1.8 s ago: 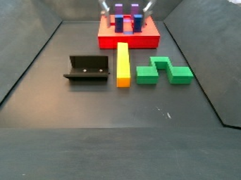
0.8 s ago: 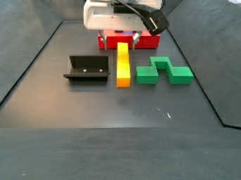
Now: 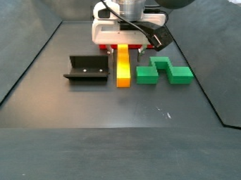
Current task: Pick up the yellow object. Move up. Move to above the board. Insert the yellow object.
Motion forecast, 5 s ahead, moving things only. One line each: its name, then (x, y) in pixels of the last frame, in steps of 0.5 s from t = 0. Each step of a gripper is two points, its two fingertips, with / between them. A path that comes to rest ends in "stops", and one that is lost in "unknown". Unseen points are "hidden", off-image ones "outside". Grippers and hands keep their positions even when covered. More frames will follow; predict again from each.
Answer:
long yellow bar: (123, 65) (126, 65) (128, 65) (128, 65) (128, 62) (129, 54) (132, 24) hidden hidden hidden hidden
gripper: (113, 60)/(137, 61) (115, 63)/(139, 64) (121, 64)/(132, 64) (121, 64)/(132, 64) (121, 64)/(132, 64) (120, 57)/(131, 57) (122, 26)/(135, 26) outside outside outside outside

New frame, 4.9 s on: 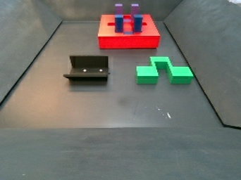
long yellow bar: hidden hidden hidden (129, 2) (129, 4) (129, 6) (129, 7) (128, 8) (127, 9) (128, 10) (127, 12)
gripper: outside outside outside outside (123, 2)/(132, 2) (123, 5)/(132, 4) (123, 7)/(132, 7) (122, 7)/(131, 7) (121, 9)/(130, 8) (123, 10)/(132, 10) (122, 13)/(131, 12)

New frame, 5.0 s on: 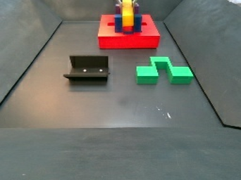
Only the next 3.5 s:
long yellow bar: (127, 12) (127, 16) (128, 18) (128, 19) (128, 21) stops
gripper: (122, 13)/(131, 12) (122, 16)/(131, 16) (123, 19)/(132, 18) (123, 20)/(131, 19) (123, 22)/(131, 21) stops

